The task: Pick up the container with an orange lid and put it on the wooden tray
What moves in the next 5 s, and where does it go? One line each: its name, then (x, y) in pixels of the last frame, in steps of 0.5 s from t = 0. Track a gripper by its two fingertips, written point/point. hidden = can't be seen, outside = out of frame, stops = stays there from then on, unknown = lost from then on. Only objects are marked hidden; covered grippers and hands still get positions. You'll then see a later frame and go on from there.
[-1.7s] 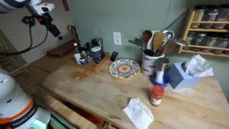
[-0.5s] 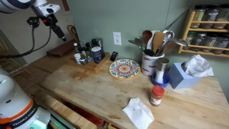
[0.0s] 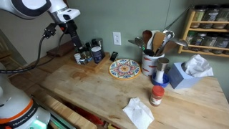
spice jar with orange lid: (157, 96) (157, 96) (157, 96) (157, 96) (157, 96) (157, 96) (157, 96) (157, 96) (156, 96) (149, 86) (129, 73)
gripper: (84, 52)/(81, 47) (104, 67)/(102, 58) (112, 75)/(111, 65) (116, 73)/(114, 62) (136, 79)/(134, 67) (146, 88)/(144, 76) (153, 95)/(151, 81) (157, 98)/(155, 84) (159, 99)/(158, 90) (155, 91)/(152, 83) (133, 74)/(129, 67)

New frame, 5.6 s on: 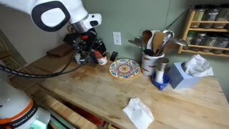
spice jar with orange lid: (100, 57) (96, 55) (92, 53) (82, 47) (72, 41) (73, 42) (77, 47) (80, 50) (81, 52) (83, 54) (84, 55)
gripper: (104, 56)/(98, 54) (97, 51)/(91, 49) (96, 50)/(90, 48) (80, 38)/(74, 39) (73, 37)/(67, 38) (75, 38)/(69, 40) (80, 44)/(74, 45) (83, 47)/(77, 49) (84, 50)/(78, 51) (85, 51)/(79, 52) (87, 52)/(80, 53)

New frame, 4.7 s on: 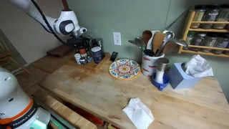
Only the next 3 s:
gripper: (86, 52)/(80, 53) (87, 52)/(81, 53) (87, 52)/(80, 53) (87, 50)/(77, 51) (85, 45)/(74, 45) (87, 40)/(78, 40) (89, 37)/(82, 36)

